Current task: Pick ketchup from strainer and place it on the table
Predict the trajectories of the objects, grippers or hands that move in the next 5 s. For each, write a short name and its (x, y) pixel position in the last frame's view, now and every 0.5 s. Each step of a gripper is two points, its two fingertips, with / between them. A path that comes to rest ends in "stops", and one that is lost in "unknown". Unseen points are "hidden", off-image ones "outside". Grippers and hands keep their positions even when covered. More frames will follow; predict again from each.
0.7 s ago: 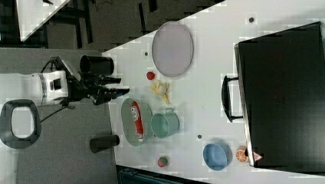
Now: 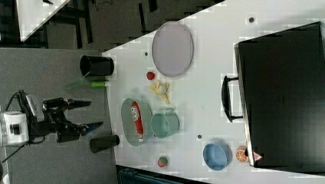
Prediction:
red ketchup bottle: (137, 120) (137, 120) (137, 120) (137, 120) (137, 120) (137, 120) (129, 120) (120, 120) (111, 120) (113, 103) (125, 87)
black robot gripper: (91, 103)/(103, 123) (89, 113)/(100, 126) (86, 124)/(97, 129) (99, 125)/(108, 128) (116, 123)/(124, 125) (133, 121)/(139, 122) (127, 121)/(134, 122) (117, 120)/(125, 122) (108, 120)/(117, 122) (111, 104)/(119, 105) (124, 89)/(132, 89)

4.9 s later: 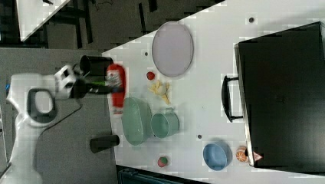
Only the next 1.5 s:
red ketchup bottle: (116, 87) (154, 86) (189, 85) (190, 92)
black robot gripper: (115, 89)/(123, 89) (153, 88)/(161, 89) (188, 88)/(196, 89) (188, 95)/(196, 96)

